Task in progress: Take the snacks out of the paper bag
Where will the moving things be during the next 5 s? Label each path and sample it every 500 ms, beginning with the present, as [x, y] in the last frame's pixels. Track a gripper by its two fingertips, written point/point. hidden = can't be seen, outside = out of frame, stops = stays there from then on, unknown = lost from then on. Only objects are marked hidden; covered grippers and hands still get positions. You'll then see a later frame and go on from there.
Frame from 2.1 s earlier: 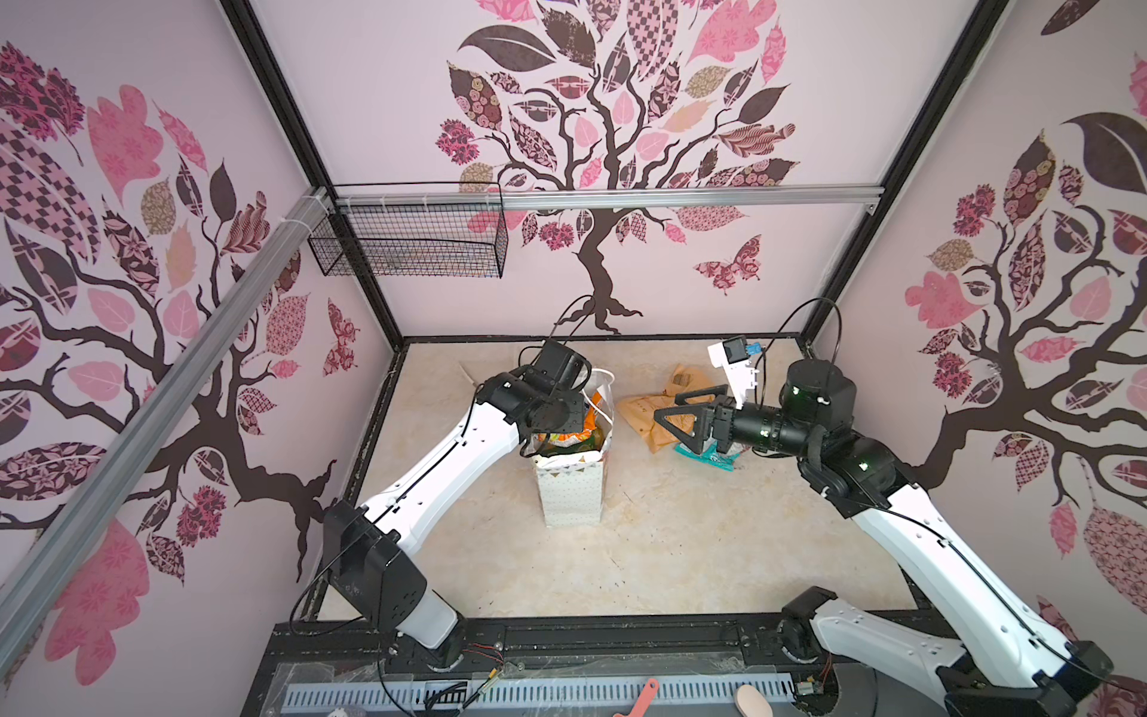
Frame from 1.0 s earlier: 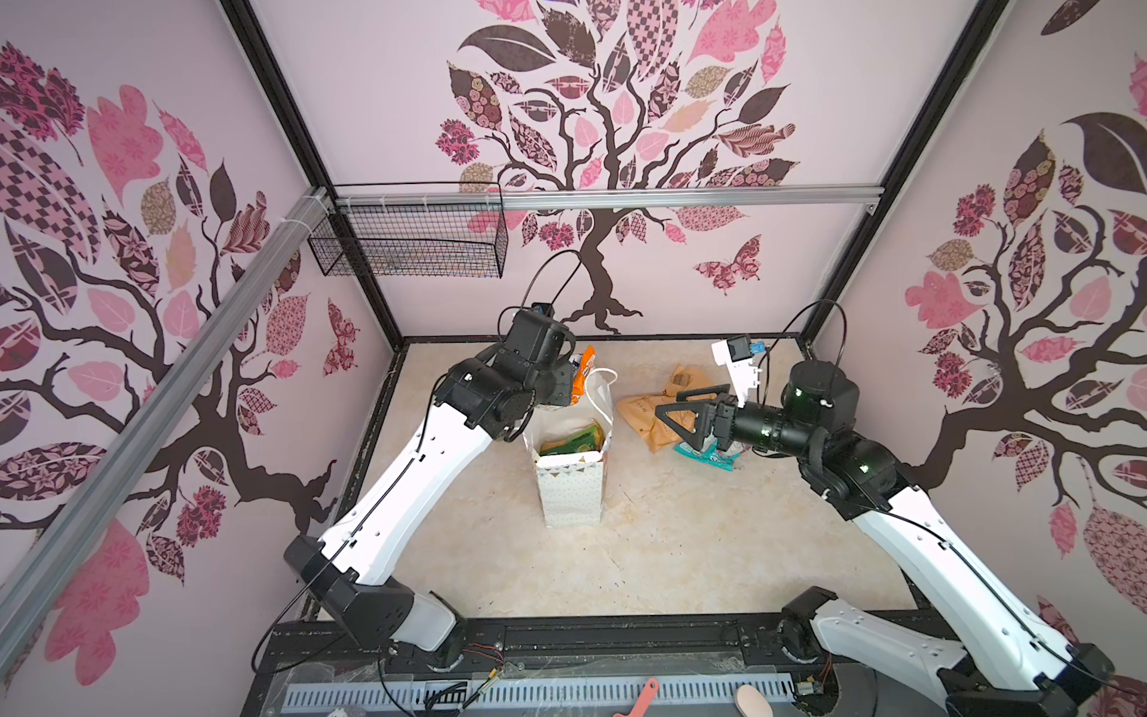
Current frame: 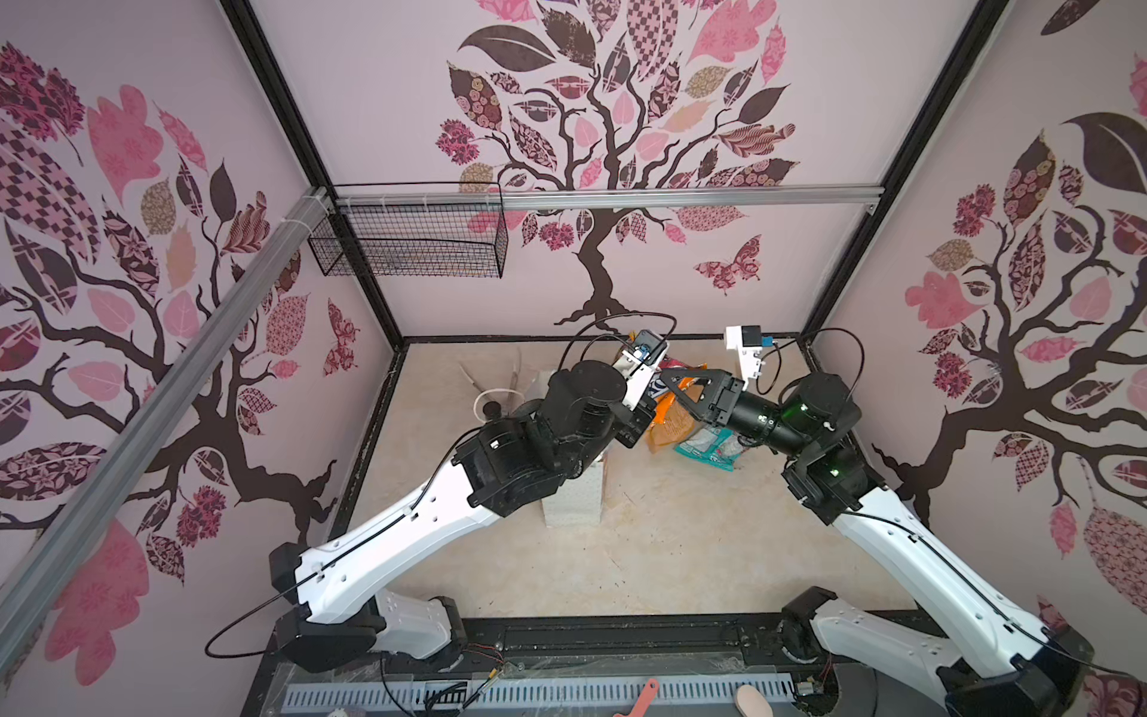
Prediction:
orange Fox's candy packet: [667, 389] [670, 390] [673, 389] [677, 388] [672, 431] [662, 455] [653, 466] stops
robot's left gripper: [641, 372]/[645, 375] [641, 370]/[650, 377] [601, 353]/[655, 392] [588, 369]/[640, 412] [589, 387]/[638, 430] [590, 399]/[638, 439] [587, 399]/[635, 437] [580, 397]/[630, 433] [550, 382]/[605, 405] [519, 373]/[572, 380] [538, 381]/[577, 381]
robot's right gripper: [661, 374]/[662, 381] [661, 380]/[661, 381] [661, 385]/[662, 386] [693, 378]/[695, 380] [685, 426]/[688, 428] [671, 450]/[674, 452] [661, 461]/[668, 465] [662, 460]/[688, 474] [669, 412]/[699, 422] [647, 410]/[669, 407] [643, 420]/[662, 412]

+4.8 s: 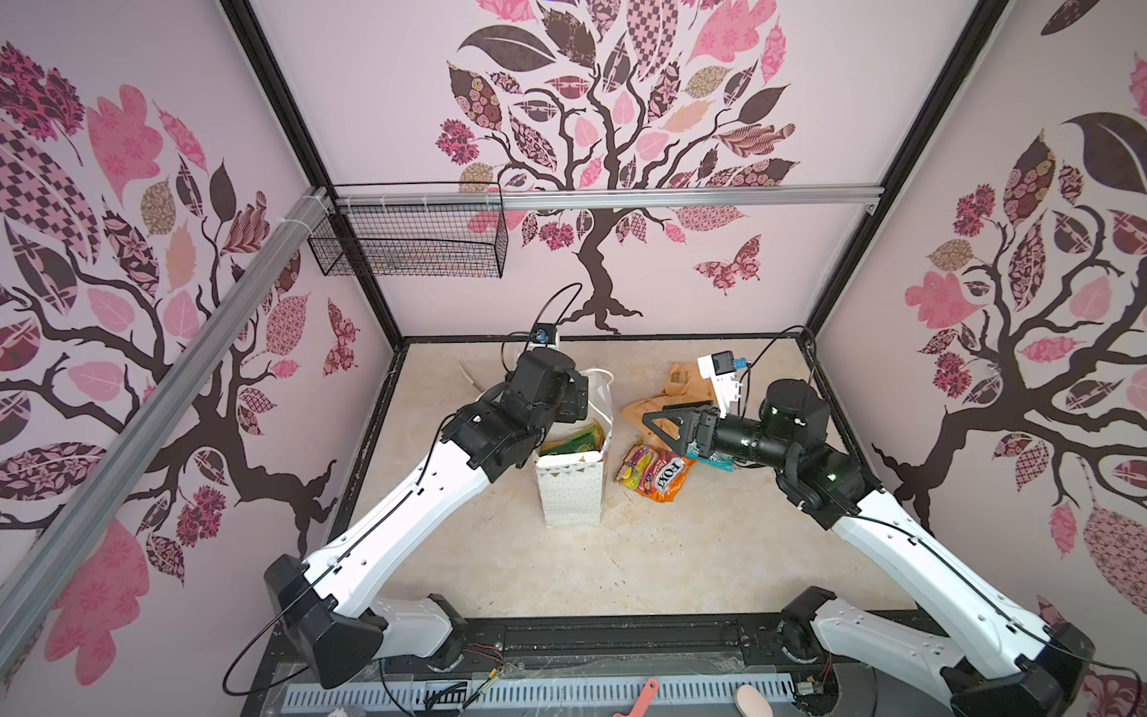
robot's left gripper: [535, 378]/[579, 381] [539, 395]/[572, 390] [562, 385]/[588, 381] [551, 379]/[579, 375] [525, 393]/[556, 389] [528, 395]/[559, 390] [539, 402]/[567, 399] [550, 417]/[575, 414] [557, 450]/[582, 448] [560, 460]/[590, 461] [554, 476]/[590, 478]
robot's right gripper: [643, 419]/[662, 411] [643, 420]/[662, 413] [637, 424]/[655, 416] [606, 422]/[628, 408] [571, 406]/[595, 396] [565, 395]/[574, 392] [578, 390]/[580, 390] [588, 395]/[589, 394] stops

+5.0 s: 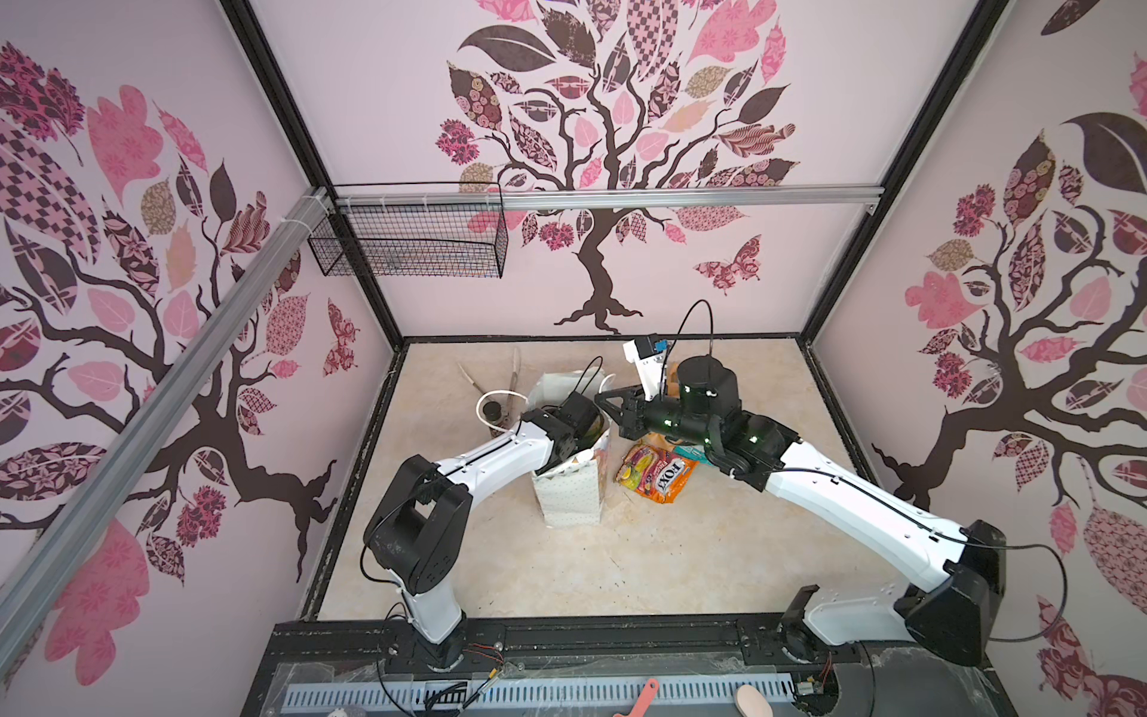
green Fox's candy packet: hidden hidden hidden hidden [566, 452] [564, 436] [561, 421] [557, 397] [568, 371] [581, 364] [581, 363]
robot's left gripper: [554, 476]/[590, 478] [561, 477]/[577, 478] [569, 475]/[570, 475] [563, 475]/[566, 475] [563, 446]/[565, 447] [560, 430]/[562, 430] [557, 417]/[559, 417] [548, 390]/[550, 390] [562, 360]/[565, 360] [573, 356]/[576, 356] [576, 354]/[579, 354]
robot's right gripper: [595, 399]/[596, 398] [595, 399]/[596, 398] [594, 399]/[596, 398] [595, 400]/[597, 399] [597, 410]/[598, 410] [596, 414]/[597, 413] [592, 415]/[600, 411] [595, 412]/[619, 399] [595, 398]/[618, 384] [576, 389]/[597, 378] [576, 388]/[586, 383]

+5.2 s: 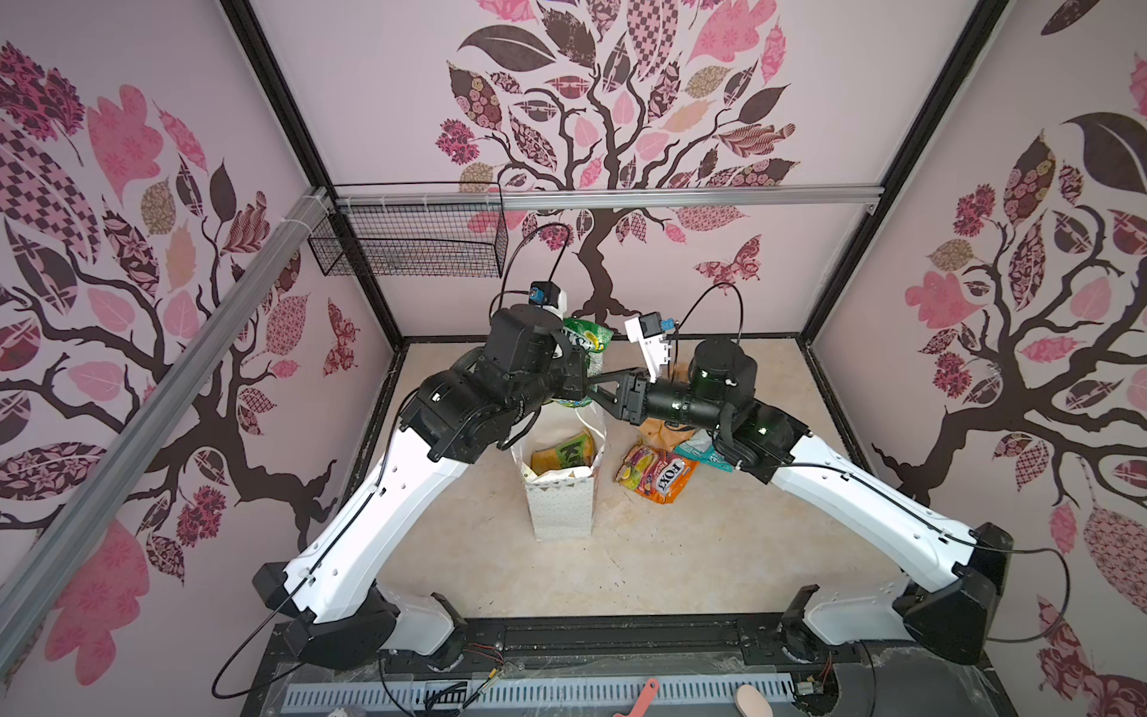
green Fox's candy packet: [581, 362] [577, 362] [593, 341] [642, 330] [687, 380] [705, 453] [698, 481] stops
robot's left gripper: [575, 354]/[578, 354] [559, 349]/[591, 355] [542, 342]/[593, 362] [561, 375]/[607, 408] [559, 387]/[603, 423] [547, 388]/[594, 421] [548, 388]/[596, 417] [534, 384]/[584, 405] [514, 385]/[565, 395] [518, 401]/[563, 403] [537, 427]/[578, 430]
robot's right gripper: [579, 386]/[585, 383] [585, 384]/[588, 383] [595, 368]/[598, 367] [643, 343]/[646, 342] [694, 401]/[697, 402] [715, 476]/[718, 477] [703, 492]/[707, 493] [708, 492]/[737, 504] [685, 454]/[713, 459] [630, 476]/[651, 467] [630, 474]/[649, 465]

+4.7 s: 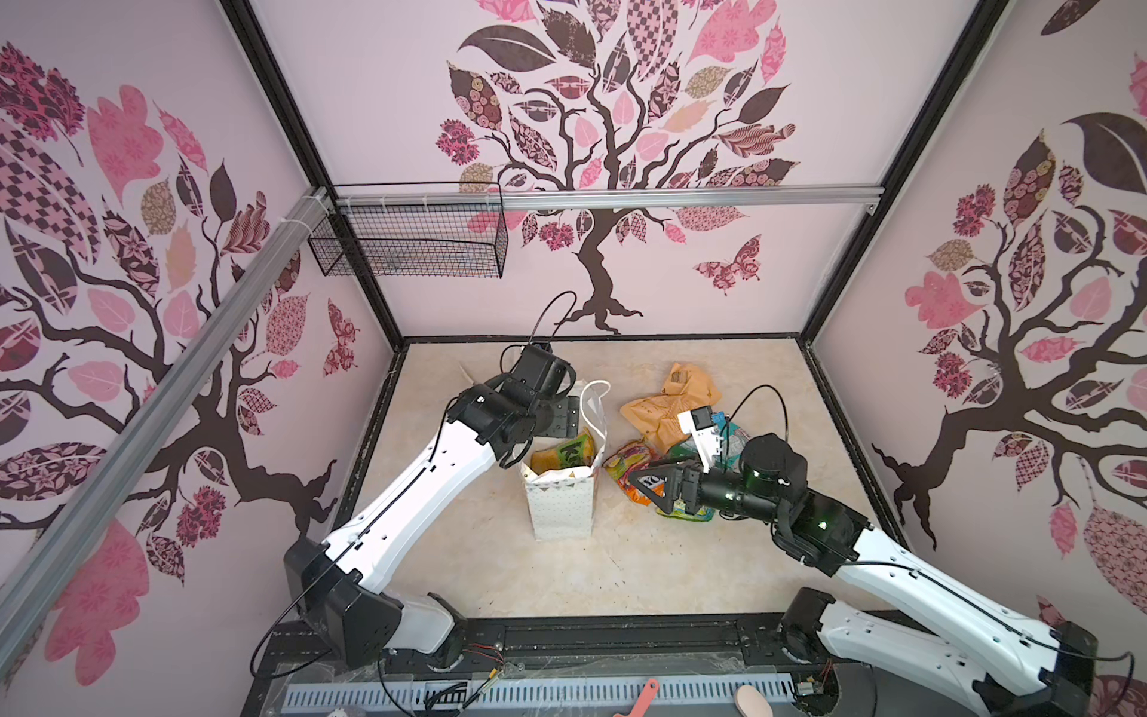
yellow snack packet: [563, 459] [563, 459] [563, 459] hidden hidden hidden hidden [563, 455] [558, 441] [554, 427] [551, 411]
robot's left gripper: [529, 410]/[571, 413] [540, 441]/[579, 444] [545, 459]/[582, 464] [547, 470]/[582, 476] [551, 471]/[582, 476] [564, 466]/[564, 466] [558, 474]/[558, 474] [556, 463]/[556, 463] [550, 437]/[550, 437] [543, 423]/[543, 423] [538, 408]/[538, 408]
robot's right gripper: [629, 476]/[649, 466] [630, 474]/[649, 465] [629, 475]/[648, 466] [629, 475]/[649, 466] [629, 476]/[649, 466] [627, 475]/[648, 467] [613, 454]/[640, 452] [599, 446]/[631, 446] stops

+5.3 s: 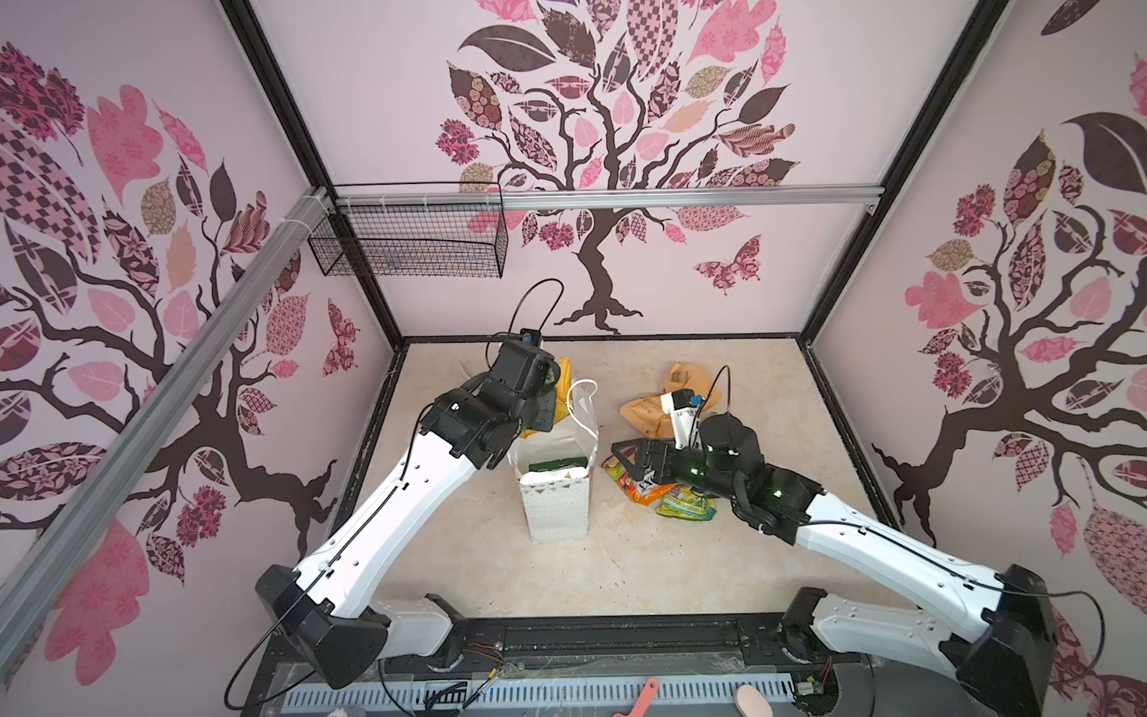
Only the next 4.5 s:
yellow snack packet: [548, 398] [557, 378] [613, 384] [629, 385] [638, 384] [656, 363] [714, 357] [751, 405] [756, 443] [754, 475]
robot's left gripper: [534, 395]/[534, 395] [539, 376]/[539, 376] [614, 386]/[614, 386] [626, 387]/[626, 387] [620, 385]/[627, 392] [594, 371]/[625, 398] [582, 382]/[633, 429] [586, 392]/[635, 439] stops
robot's right gripper: [613, 447]/[645, 445] [645, 418]/[678, 416] [643, 379]/[668, 373] [627, 390]/[644, 385] [633, 387]/[638, 386] [670, 356]/[671, 357] [734, 343]/[736, 344] [766, 398]/[768, 399] [798, 445]/[799, 447] [768, 471]/[769, 473]

